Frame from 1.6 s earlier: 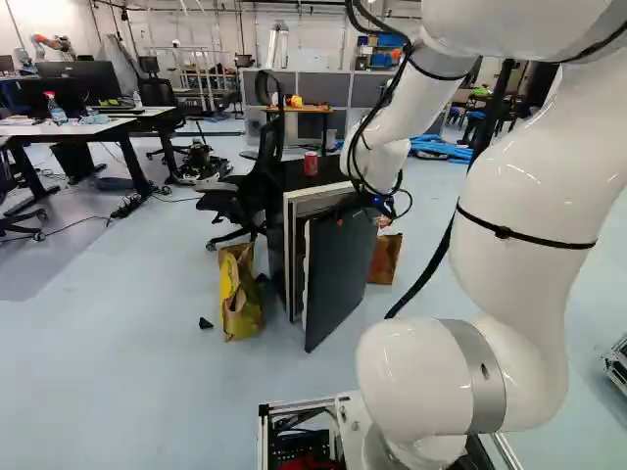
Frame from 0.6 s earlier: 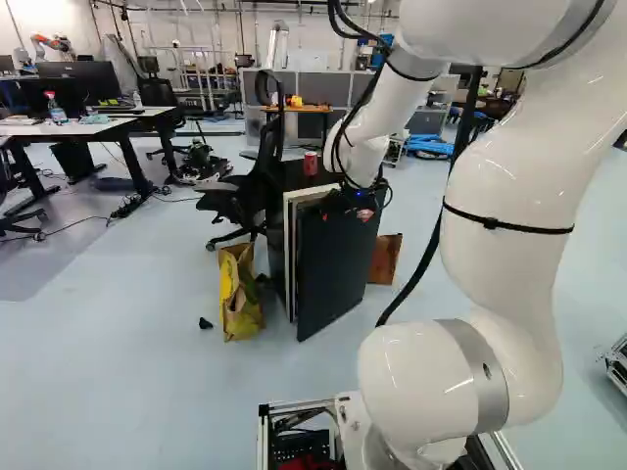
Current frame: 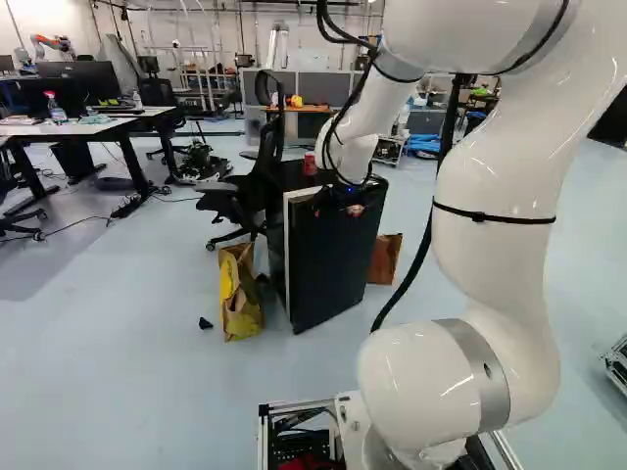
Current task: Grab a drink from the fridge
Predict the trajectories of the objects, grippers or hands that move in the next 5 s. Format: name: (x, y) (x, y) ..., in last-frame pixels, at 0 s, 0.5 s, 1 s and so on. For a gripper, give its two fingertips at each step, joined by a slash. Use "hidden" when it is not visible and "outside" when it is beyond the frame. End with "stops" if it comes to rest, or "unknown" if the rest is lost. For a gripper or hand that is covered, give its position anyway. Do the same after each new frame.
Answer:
robot's right gripper: (317, 215)/(352, 215) (314, 213)/(349, 213) (314, 212)/(349, 212) (313, 209)/(348, 209) (313, 206)/(348, 206) (314, 211)/(350, 211) (315, 209)/(352, 209) (313, 189)/(348, 189) (309, 173)/(344, 173) (305, 168)/(339, 166) (304, 166)/(338, 165)

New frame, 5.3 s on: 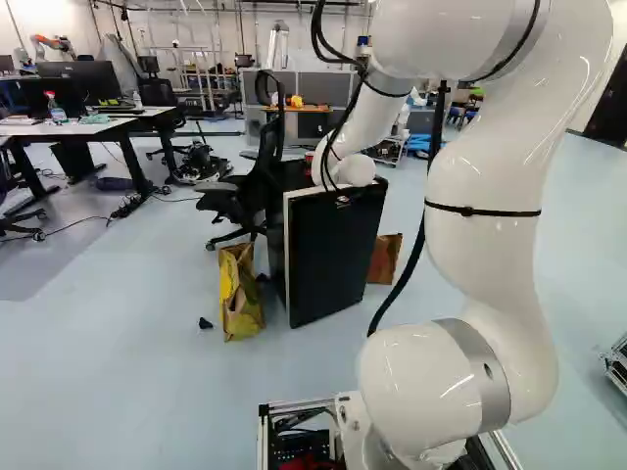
robot's right gripper: (304, 165)/(337, 163) (304, 162)/(336, 160) (304, 158)/(335, 157) (303, 156)/(333, 155) (302, 160)/(331, 158) (299, 160)/(328, 158) (298, 160)/(327, 158) (306, 159)/(317, 158) (306, 152)/(318, 151) stops

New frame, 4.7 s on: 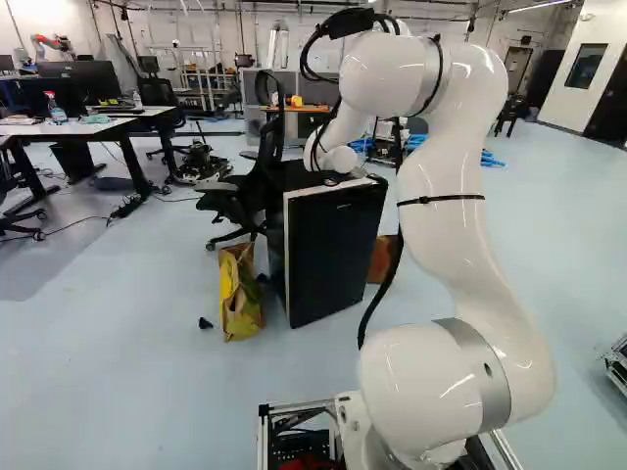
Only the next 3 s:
robot's right gripper: (306, 147)/(318, 147) (308, 148)/(320, 148) (311, 151)/(323, 150) (315, 157)/(328, 157) (322, 171)/(336, 171) (328, 187)/(343, 187) (332, 201)/(348, 201)

